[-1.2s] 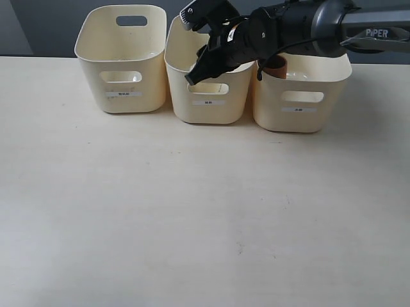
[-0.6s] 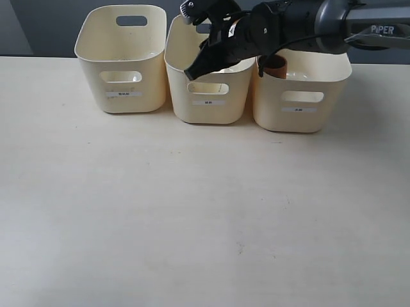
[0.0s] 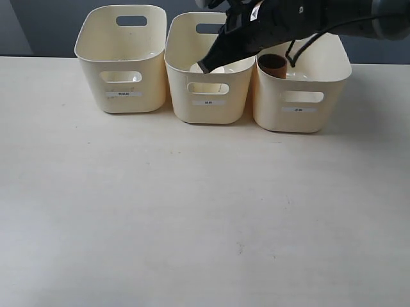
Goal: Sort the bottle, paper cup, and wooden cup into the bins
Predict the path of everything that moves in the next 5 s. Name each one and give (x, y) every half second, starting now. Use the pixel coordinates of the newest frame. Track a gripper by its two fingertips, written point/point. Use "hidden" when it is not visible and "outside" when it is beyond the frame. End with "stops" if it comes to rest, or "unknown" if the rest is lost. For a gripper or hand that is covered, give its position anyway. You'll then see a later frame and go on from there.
black robot gripper: (202, 67)/(222, 35) (240, 74)/(253, 39) (311, 73)/(313, 16) (387, 111)/(370, 29) outside outside outside outside outside outside outside

